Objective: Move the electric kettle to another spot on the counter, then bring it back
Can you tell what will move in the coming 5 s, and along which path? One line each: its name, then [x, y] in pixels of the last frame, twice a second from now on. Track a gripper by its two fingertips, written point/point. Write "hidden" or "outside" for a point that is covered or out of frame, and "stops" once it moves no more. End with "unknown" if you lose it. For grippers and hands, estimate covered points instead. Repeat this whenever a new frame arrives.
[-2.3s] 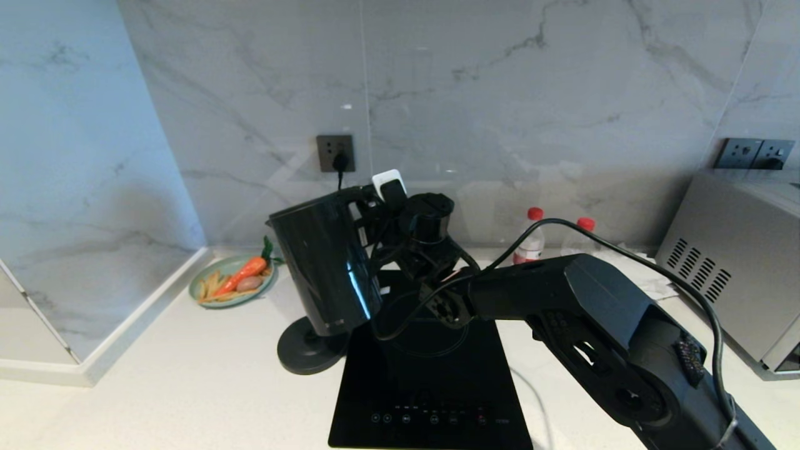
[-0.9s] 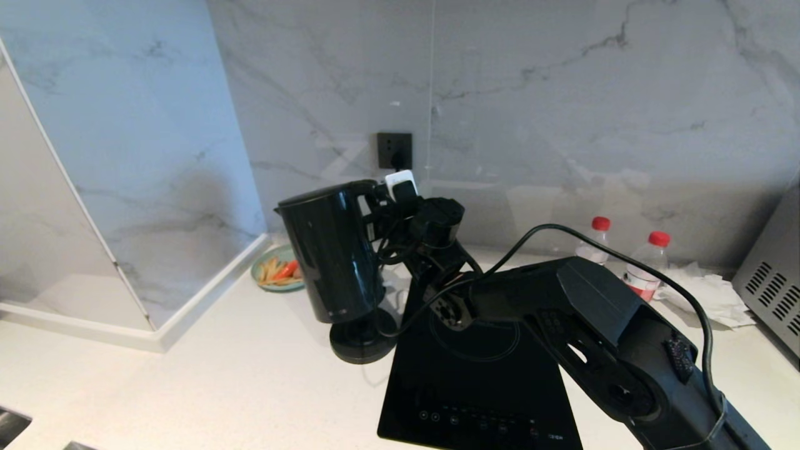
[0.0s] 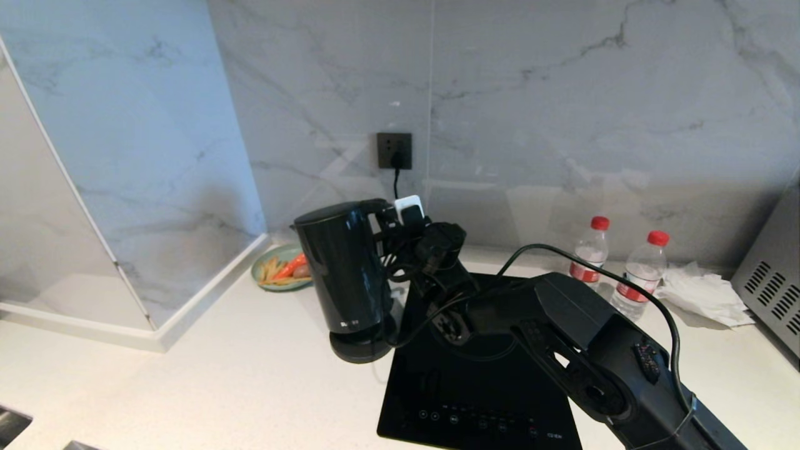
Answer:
dark electric kettle: [346, 265] [343, 276] [342, 283] [348, 288] [355, 290] [362, 291] [367, 289] [372, 285] [367, 286] stops
robot's right gripper: [395, 204]/[397, 204] [391, 215]/[393, 215] [394, 225]/[396, 224] [403, 229]/[404, 228] [418, 229]/[419, 229] [419, 238]/[421, 238] [426, 237]/[427, 237] [432, 229]/[433, 229] [422, 229]/[424, 228] stops

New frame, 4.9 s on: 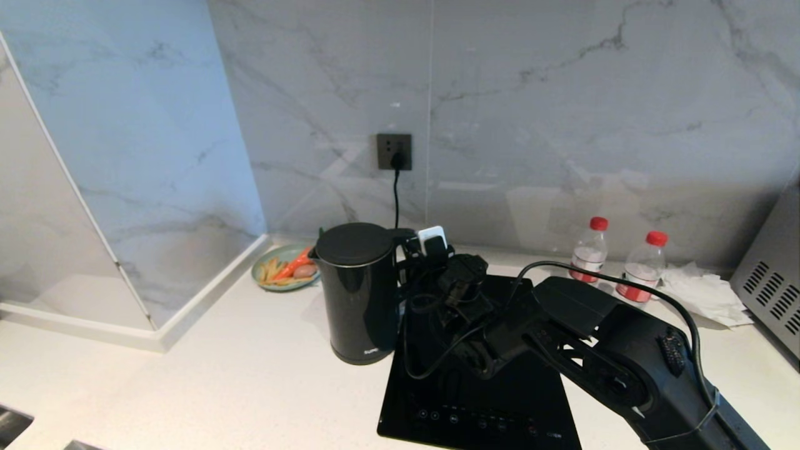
robot's right gripper: [420, 235]/[422, 234] [420, 235]/[422, 235] [421, 237]/[422, 236] [421, 237]/[422, 236] [422, 235]/[424, 235] [426, 238]/[427, 237] [427, 237]/[429, 237] [432, 240]/[434, 240] [433, 242]/[435, 242] [430, 248]/[432, 247] [447, 266]/[449, 265]

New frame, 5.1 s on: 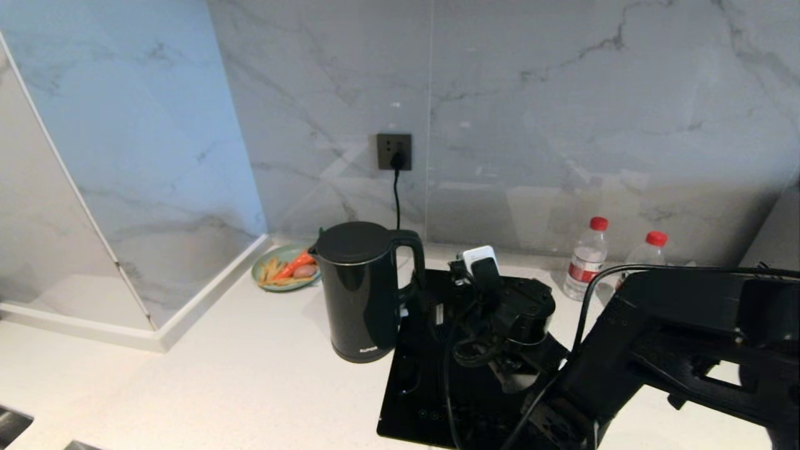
robot's right gripper: [453, 266]/[454, 266] [520, 260]/[523, 260] [765, 265]/[768, 265] outside outside outside outside outside outside outside [749, 329]/[752, 329]

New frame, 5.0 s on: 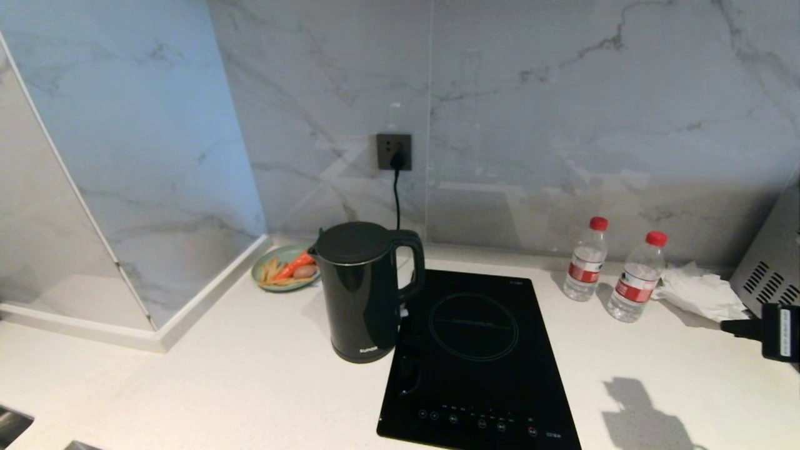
robot's right gripper: [749, 329]/[752, 329] [645, 306]/[647, 305] [573, 293]/[575, 293] [494, 301]/[495, 301] [465, 305]/[466, 304] [454, 292]/[455, 291] [430, 301]/[431, 300] [428, 307]/[429, 306] [427, 304]/[428, 303] [425, 300]/[426, 299] [428, 309]/[429, 309]

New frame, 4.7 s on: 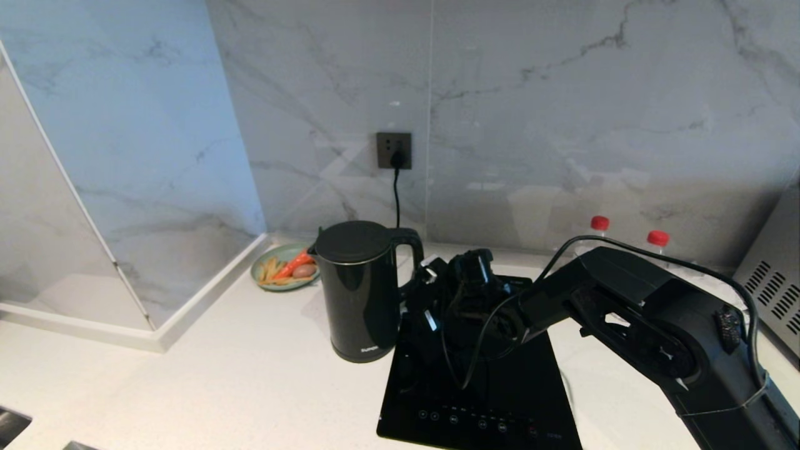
robot's right gripper: [425, 301]/[426, 300] [431, 308]/[432, 307] [431, 299]/[432, 298] [430, 289]/[431, 288] [422, 287]/[423, 286] [419, 293]/[420, 293] [425, 293]/[426, 293] [428, 296]/[429, 295] [427, 298]/[428, 297] [429, 312]/[430, 311] [439, 310]/[440, 309]

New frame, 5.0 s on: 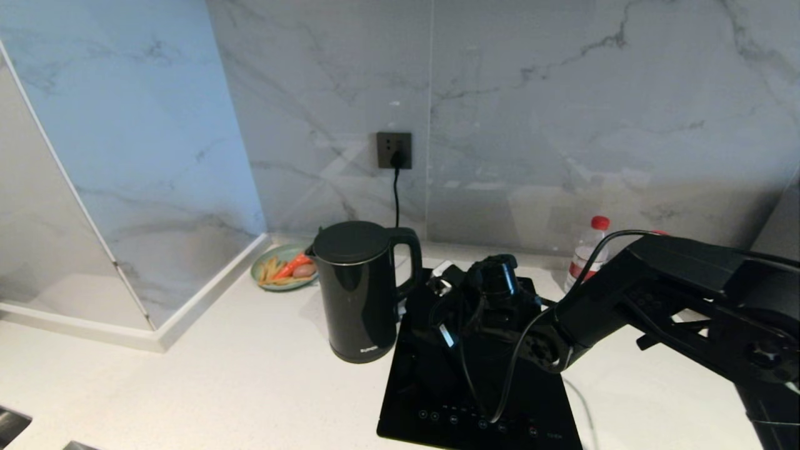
robot's right gripper: [439, 310]/[440, 309] [460, 276]/[461, 276] [456, 251]/[457, 251] [445, 256]/[446, 255] [436, 243]/[438, 242] [422, 242]/[424, 242] [417, 236]/[419, 235] [416, 239]/[417, 238] [412, 236]/[413, 235] [412, 224]/[413, 223] [412, 218]/[414, 217]

